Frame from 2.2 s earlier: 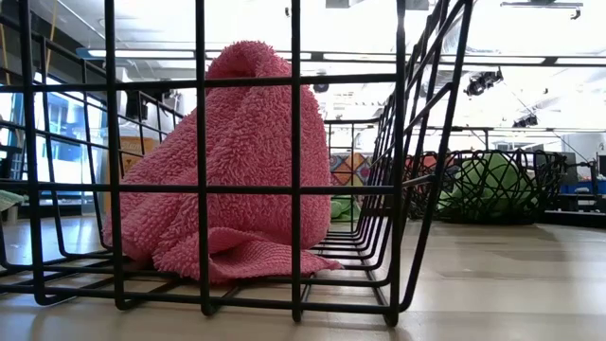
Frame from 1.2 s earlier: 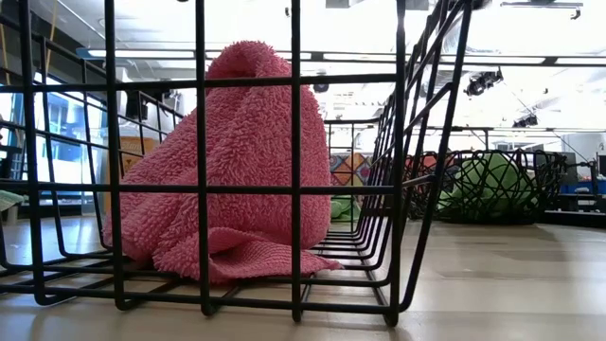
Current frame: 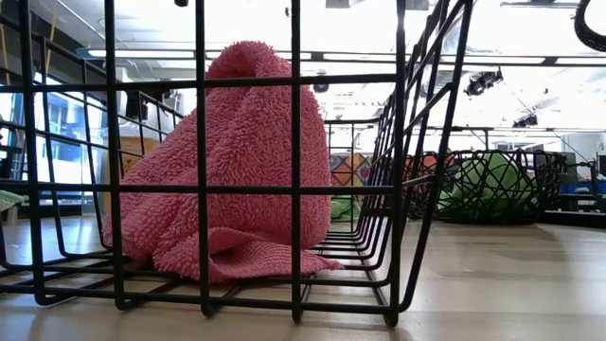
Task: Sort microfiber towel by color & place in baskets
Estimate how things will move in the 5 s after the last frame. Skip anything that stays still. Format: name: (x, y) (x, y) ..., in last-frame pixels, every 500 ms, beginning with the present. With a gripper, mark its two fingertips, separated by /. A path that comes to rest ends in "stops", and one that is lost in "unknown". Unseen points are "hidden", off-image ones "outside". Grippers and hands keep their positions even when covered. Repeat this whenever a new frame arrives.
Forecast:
light green towel: hidden hidden hidden (384, 45) (337, 43) (366, 45) (423, 55) (447, 137) (469, 175) (470, 173) (472, 170)
right gripper: outside outside outside outside outside outside outside (449, 78)/(455, 81) (468, 154)/(474, 156) (461, 132)/(476, 137) (445, 97)/(465, 106)

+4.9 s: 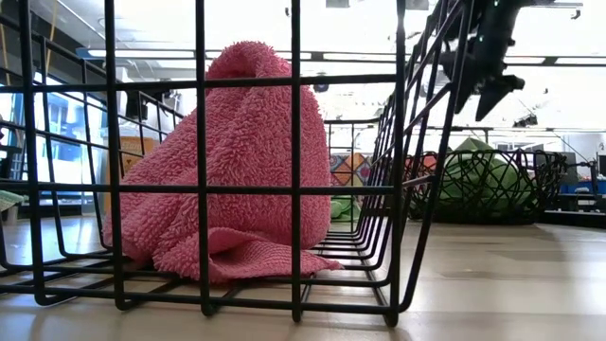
green towel: (339, 207) (339, 207) (339, 207) (339, 207) (339, 207) (339, 207) (339, 207) (337, 207) hidden hidden (445, 123)
right gripper: (456, 114)/(477, 121) (422, 64)/(439, 76) outside outside outside (273, 114)/(292, 123) (302, 183)/(322, 188) (313, 200)/(322, 202) (318, 161)/(325, 163) (376, 132)/(382, 135) (433, 103)/(440, 106)

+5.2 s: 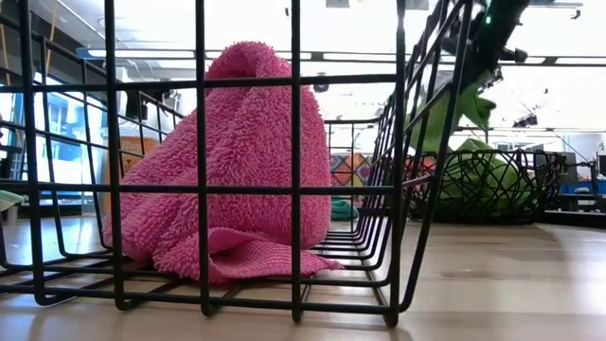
light green towel: (472, 170) (474, 181) stops
green towel: (445, 123) (451, 162) (456, 182) stops
right gripper: (456, 91)/(463, 95) (462, 150)/(472, 153) (452, 174)/(471, 178) (425, 94)/(442, 103) outside outside outside outside outside outside outside

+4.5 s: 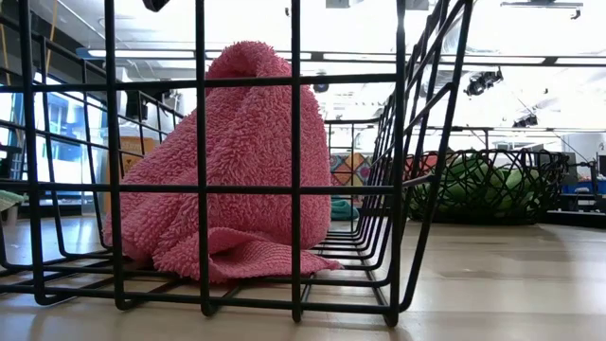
pale sage green towel: (5, 200) (5, 200) (5, 200) (6, 200) (8, 157) (11, 50) (76, 24) (208, 13) (274, 21) (287, 18) (266, 19)

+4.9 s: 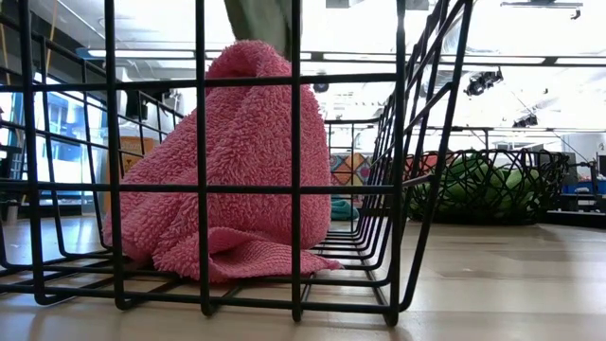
pale sage green towel: (265, 19) (271, 19) (318, 35) (391, 65) (442, 122) (460, 156) (468, 165) stops
right gripper: outside outside outside (417, 19)/(422, 24) (438, 80)/(444, 84) (461, 132)/(471, 136) (472, 149)/(489, 152) outside outside outside outside

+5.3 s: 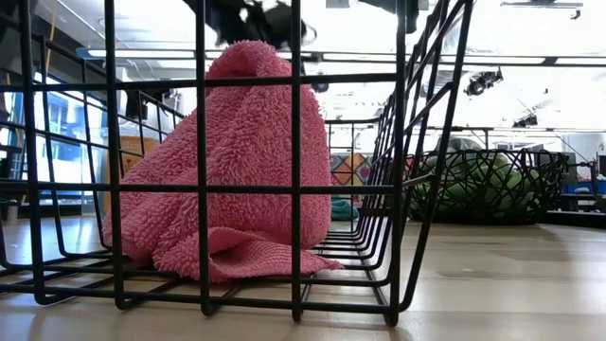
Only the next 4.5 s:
teal towel: (335, 209) (335, 209) (335, 209) (335, 208) (330, 201) (321, 137) (252, 57) (192, 20) (166, 62) (156, 109)
pink towel: (233, 175) (233, 175) (233, 175) (233, 175) (205, 181) stops
rectangular black wire basket: (225, 153) (225, 153) (225, 153) (225, 153) (217, 162) stops
left gripper: (282, 112)/(269, 117) (307, 183)/(290, 185) (316, 209)/(306, 209) (319, 195)/(313, 195) (311, 172)/(305, 172) (296, 82)/(291, 84) outside outside outside (174, 66)/(167, 68)

